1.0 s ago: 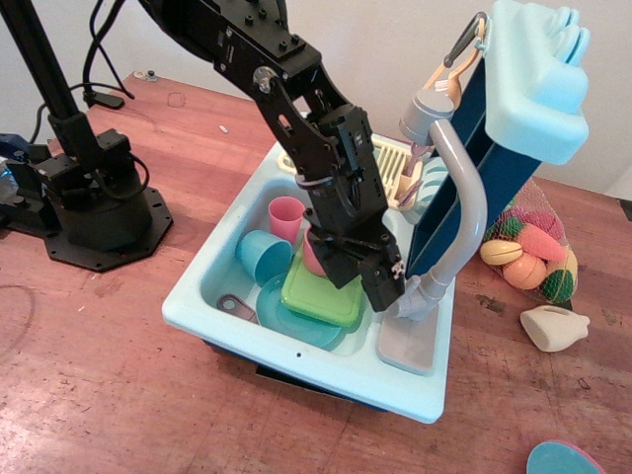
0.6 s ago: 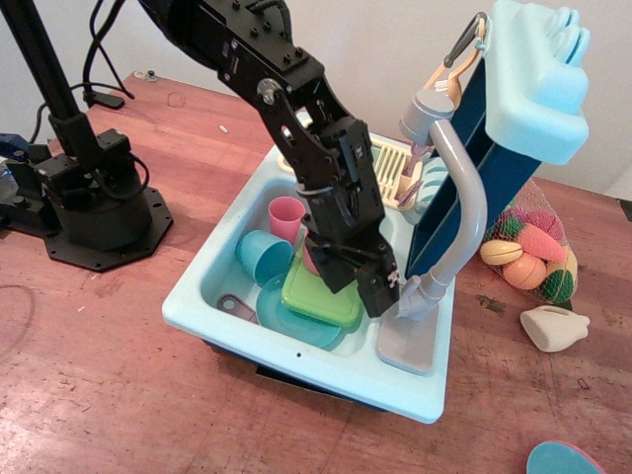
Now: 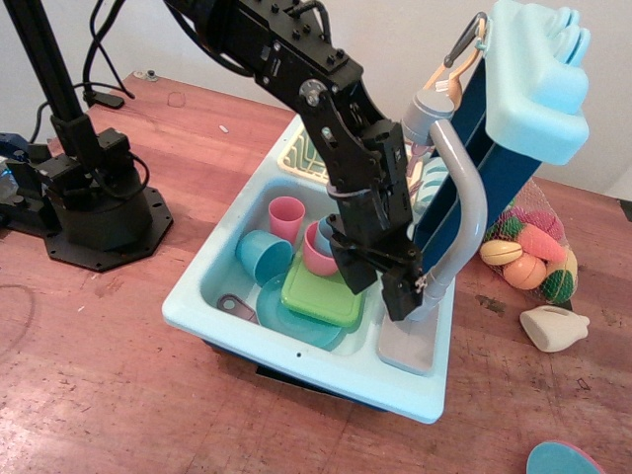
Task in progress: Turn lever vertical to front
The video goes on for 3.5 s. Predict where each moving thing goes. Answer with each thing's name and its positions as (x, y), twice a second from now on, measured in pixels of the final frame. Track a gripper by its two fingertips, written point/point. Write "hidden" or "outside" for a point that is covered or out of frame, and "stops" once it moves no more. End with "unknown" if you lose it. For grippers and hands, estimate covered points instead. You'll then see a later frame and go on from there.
grey faucet lever: (405, 298) (404, 298) (402, 296) (398, 294) (393, 292) stops
black robot gripper: (355, 293)/(396, 320) (365, 298)/(406, 325) (377, 300)/(421, 326) (371, 292)/(414, 314) (352, 277)/(393, 294) (359, 304)/(405, 325) (325, 299)/(367, 317) (289, 289)/(328, 303)

